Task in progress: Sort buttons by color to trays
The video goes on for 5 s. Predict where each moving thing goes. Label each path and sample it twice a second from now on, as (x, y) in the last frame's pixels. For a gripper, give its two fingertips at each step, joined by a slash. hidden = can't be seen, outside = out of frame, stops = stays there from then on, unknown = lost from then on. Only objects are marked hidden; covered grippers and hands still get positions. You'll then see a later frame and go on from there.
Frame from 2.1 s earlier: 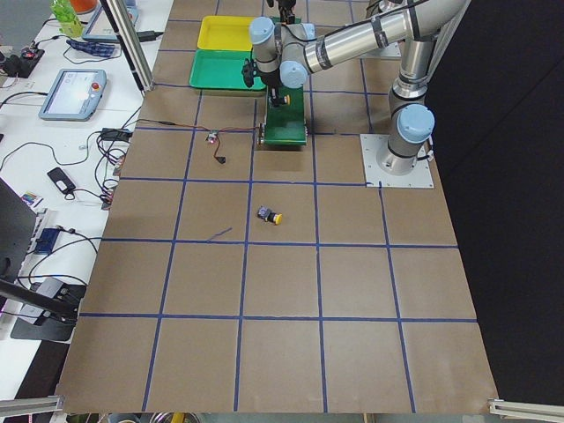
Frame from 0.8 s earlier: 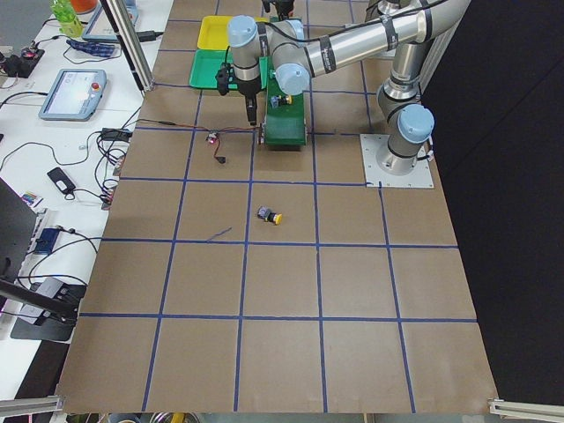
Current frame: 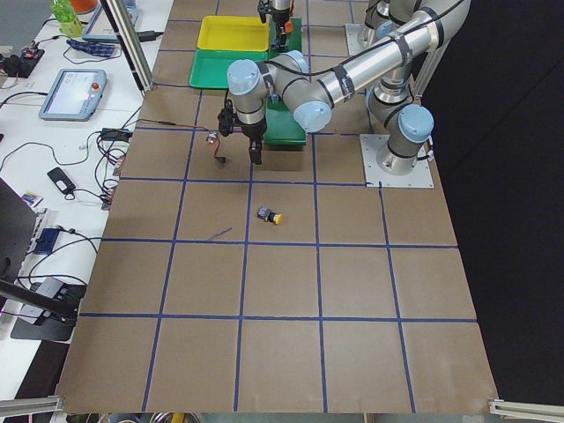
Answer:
yellow push button: (270, 215) (270, 215) (270, 215) (270, 215) (270, 215) (270, 215) (270, 215) (271, 203) (275, 159) (279, 126) (282, 117)
green push button: (279, 45) (271, 37) (253, 39) (240, 46) (239, 53) (237, 60) stops
orange cylinder: (287, 24) (287, 21) (286, 18) (287, 16) (287, 14) stops
robot's left gripper: (259, 163)/(261, 141) (259, 163)/(262, 141) (262, 164)/(264, 142) (260, 168)/(263, 146) (260, 192)/(265, 171) (257, 217)/(264, 196) (261, 222)/(268, 204) (265, 212)/(268, 203) (264, 162)/(266, 153) (278, 129)/(278, 121) (283, 123)/(282, 115)
robot's right gripper: (282, 51)/(279, 40) (276, 46)/(274, 41) (254, 42)/(253, 37) (239, 51)/(238, 46) (246, 43)/(244, 32) (268, 29)/(266, 18) (281, 36)/(278, 25) (282, 37)/(280, 26) (284, 40)/(281, 29) (287, 46)/(284, 35) (287, 52)/(284, 42)

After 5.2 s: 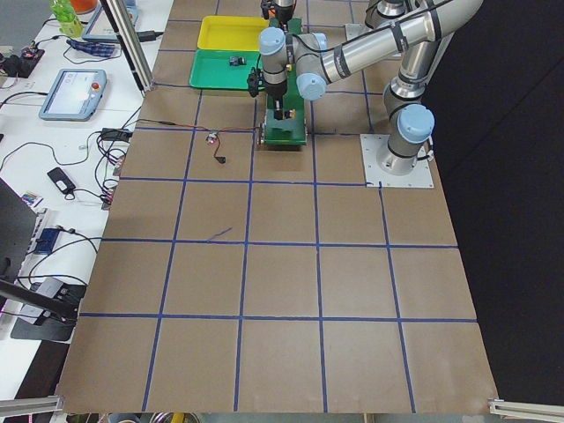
yellow push button: (284, 114) (282, 117) (281, 119) (281, 115) (281, 112) (281, 109) (281, 105) (281, 102) (281, 99) (281, 96) (281, 93)
yellow push button: hidden hidden hidden hidden (281, 57) (281, 55) (281, 52) (281, 50) (281, 47) (281, 45) (280, 42)
green push button: hidden hidden (247, 48) (242, 65) (239, 76) stops
robot's left gripper: (280, 119)/(280, 111) (277, 117)/(277, 110) (274, 123)/(274, 108) (264, 92)/(264, 74) (270, 67)/(270, 50) (266, 65)/(266, 47) (264, 61)/(264, 43) (264, 61)/(264, 43) stops
robot's right gripper: (283, 49)/(281, 42) (272, 43)/(271, 39) (242, 49)/(242, 45) (242, 50)/(240, 42) (255, 34)/(251, 23) (279, 28)/(276, 18) (284, 33)/(281, 23) (286, 39)/(283, 30) (284, 42)/(281, 33) (284, 46)/(280, 37) (280, 49)/(278, 41)

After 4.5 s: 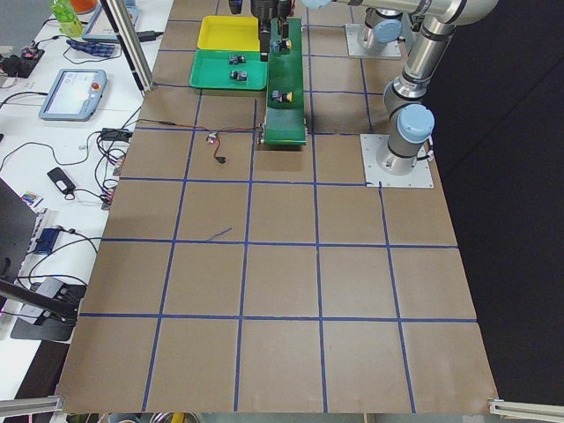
yellow push button: (281, 96) (281, 93) (281, 91) (281, 88) (281, 86) (281, 84) (282, 81) (282, 78) (282, 76) (282, 73) (282, 71)
yellow push button: (281, 45) (280, 42) (278, 40) (260, 38) (243, 37) (239, 37) stops
robot's left gripper: (264, 62)/(263, 44) (268, 63)/(267, 45) (271, 66)/(270, 48) (271, 67)/(270, 49) (272, 64)/(271, 46) (275, 64)/(273, 47) (275, 66)/(273, 48) (274, 68)/(272, 51) stops
robot's right gripper: (284, 46)/(281, 36) (280, 49)/(278, 41) (274, 44)/(273, 40) (249, 36)/(248, 32) (237, 38)/(236, 35) (241, 37)/(239, 27) (270, 37)/(266, 27) (282, 40)/(278, 30) stops

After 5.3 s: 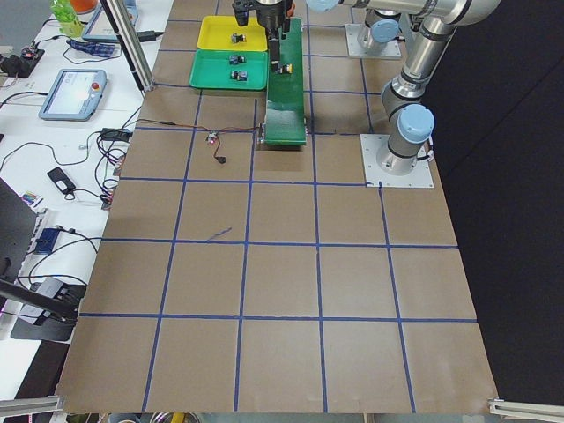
yellow push button: (282, 69) (282, 66) (282, 63) (282, 61) (282, 58) (282, 56) (282, 53) (282, 50) (280, 46) (277, 41) (271, 38)
robot's left gripper: (275, 70)/(272, 53) (277, 69)/(273, 52) (278, 70)/(273, 52) (268, 72)/(264, 54) (270, 75)/(267, 57) (271, 82)/(271, 65) (262, 84)/(264, 66) (259, 85)/(261, 67) (260, 86)/(261, 68) (261, 81)/(262, 62) (261, 81)/(262, 63)
robot's right gripper: (283, 40)/(279, 30) (283, 39)/(278, 29) (282, 40)/(278, 29) (282, 42)/(278, 31) (282, 41)/(278, 31) (282, 42)/(278, 31) (282, 42)/(278, 31) (281, 44)/(276, 33) (282, 49)/(278, 39) (283, 51)/(280, 44) (269, 42)/(268, 36)

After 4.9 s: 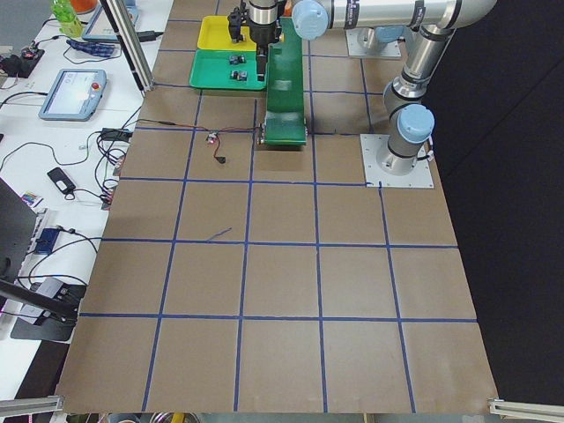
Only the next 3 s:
yellow push button: (275, 37) (254, 40) (234, 43) stops
robot's right gripper: (274, 44)/(272, 38) (244, 38)/(243, 32) (233, 40)/(232, 32) (239, 24)/(237, 12) outside outside outside

